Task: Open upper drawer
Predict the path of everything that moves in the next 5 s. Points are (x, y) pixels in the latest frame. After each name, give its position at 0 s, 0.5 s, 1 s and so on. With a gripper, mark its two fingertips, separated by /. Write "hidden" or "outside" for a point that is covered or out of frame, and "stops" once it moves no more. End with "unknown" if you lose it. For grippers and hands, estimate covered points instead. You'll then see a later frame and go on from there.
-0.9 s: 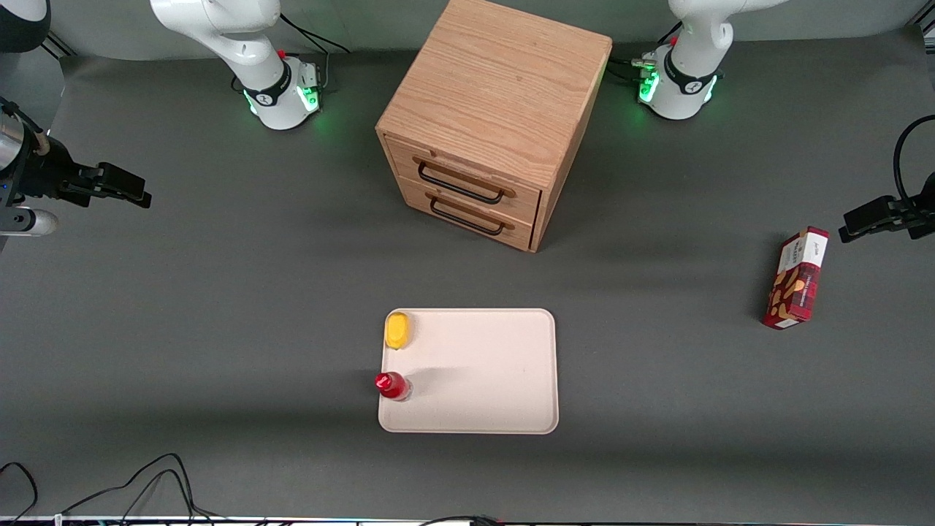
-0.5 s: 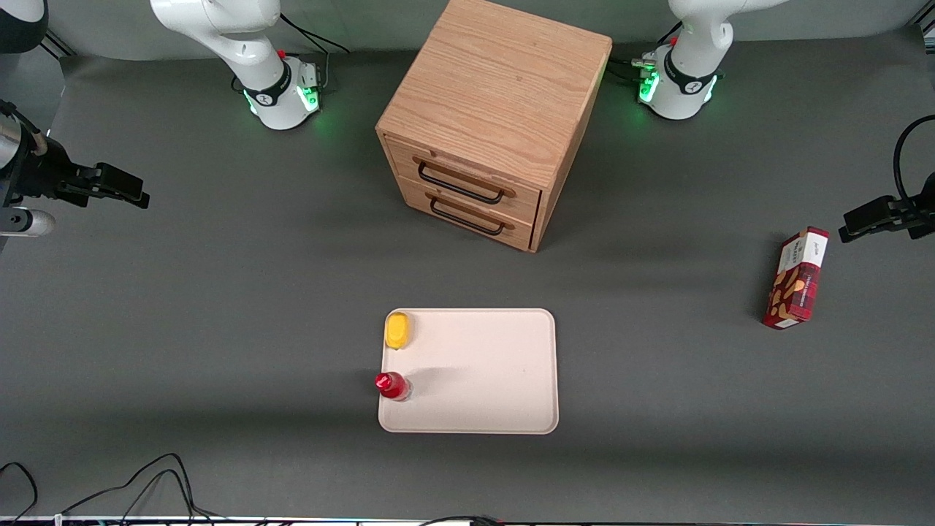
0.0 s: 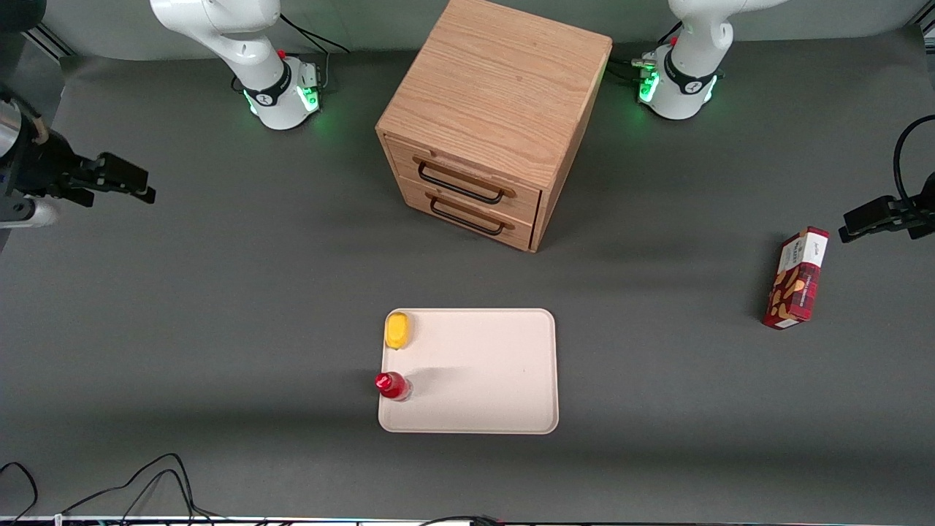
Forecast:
wooden upper drawer with black handle: (484, 134) (484, 134) (484, 134) (484, 134) (484, 134) (483, 135) (482, 138) (474, 155) (461, 181) (454, 194) (451, 198)
gripper: (96, 202)/(152, 198) (186, 212)/(225, 180) (315, 213)/(338, 169) (386, 219)/(404, 175) (419, 228)/(439, 187) (438, 221)/(458, 183) (440, 221)/(461, 184) (428, 247)/(450, 210) (413, 275)/(436, 241) (403, 294)/(427, 260) (395, 296)/(419, 261)

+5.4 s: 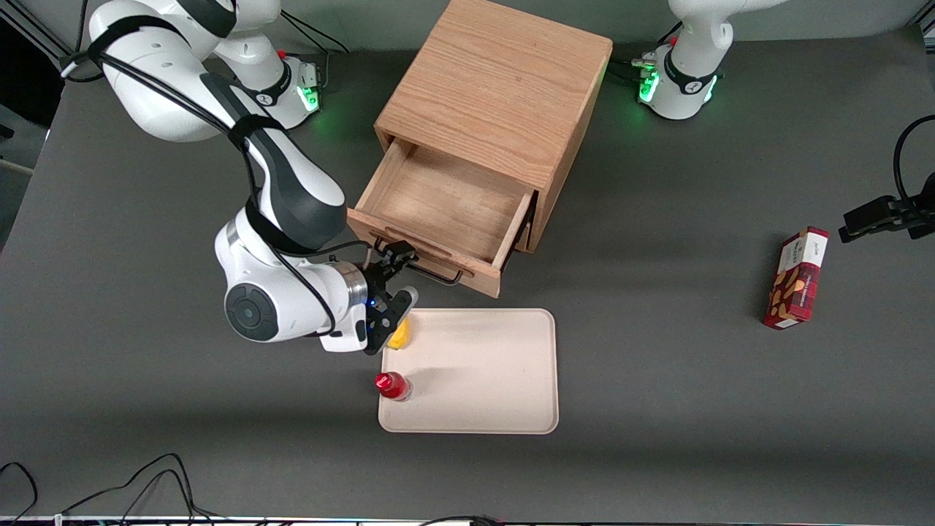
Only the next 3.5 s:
wooden upper drawer with black handle: (449, 202) (447, 204) (443, 213) (435, 228) stops
gripper: (391, 294)/(415, 257) (387, 294)/(412, 258) (378, 309)/(404, 273) (368, 326)/(395, 291) (349, 337)/(379, 299) (195, 278)/(241, 238) (106, 193)/(161, 179) (125, 183)/(180, 181)

